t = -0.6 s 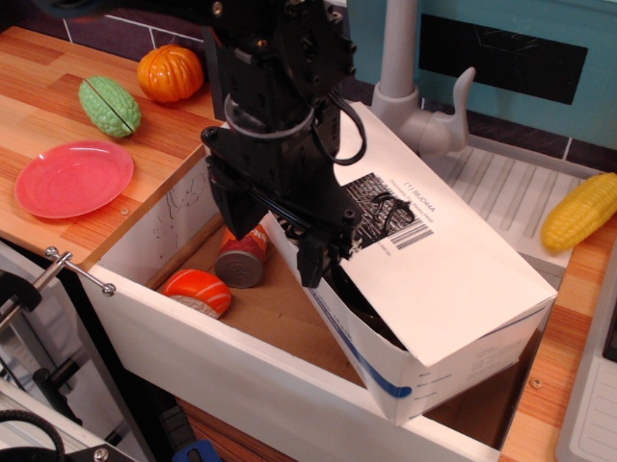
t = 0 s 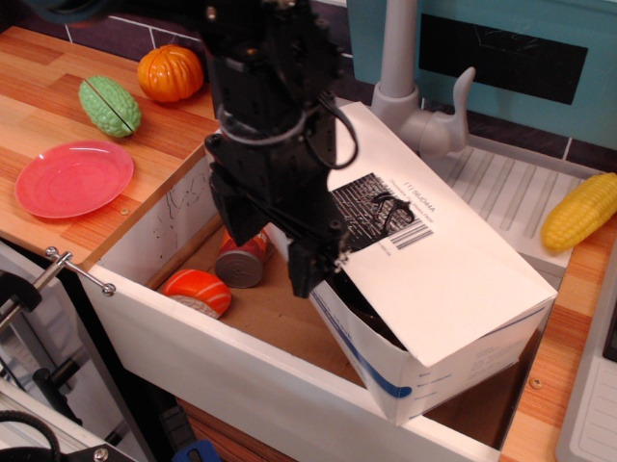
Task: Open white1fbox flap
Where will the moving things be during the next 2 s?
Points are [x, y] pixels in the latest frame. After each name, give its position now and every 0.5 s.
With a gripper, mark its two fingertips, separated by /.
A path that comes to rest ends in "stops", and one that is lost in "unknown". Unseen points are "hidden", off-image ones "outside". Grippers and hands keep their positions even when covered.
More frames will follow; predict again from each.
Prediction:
white cardboard box flap: [403, 231] [403, 231] [406, 226] [432, 208] [471, 184]
black robot gripper: [239, 244]/[301, 296] [251, 239]/[302, 292] [262, 223]/[307, 276] [306, 194]/[353, 248] [375, 166]/[429, 220]

